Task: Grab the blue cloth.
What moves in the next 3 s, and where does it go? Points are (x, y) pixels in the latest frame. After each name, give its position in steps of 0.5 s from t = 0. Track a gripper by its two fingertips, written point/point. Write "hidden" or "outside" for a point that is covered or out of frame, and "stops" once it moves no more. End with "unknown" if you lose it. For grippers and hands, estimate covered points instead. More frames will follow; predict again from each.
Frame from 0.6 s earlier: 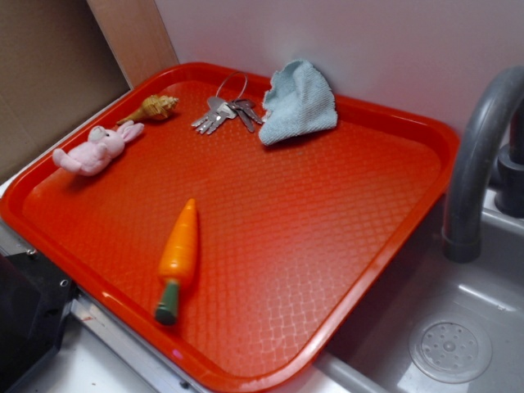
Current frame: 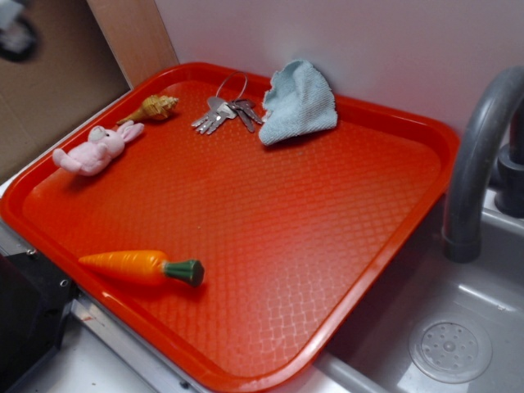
blue cloth: (300, 104) (300, 104) (300, 104) (304, 103) (310, 100) (303, 103) (297, 108)
orange toy carrot: (141, 267) (137, 275) (133, 282) stops
robot's right gripper: outside/(27, 45) (182, 60)/(218, 80) (182, 58)/(219, 78) (248, 99)/(291, 118) (280, 114)/(308, 124) (286, 120)/(299, 125) (245, 114)/(256, 118)

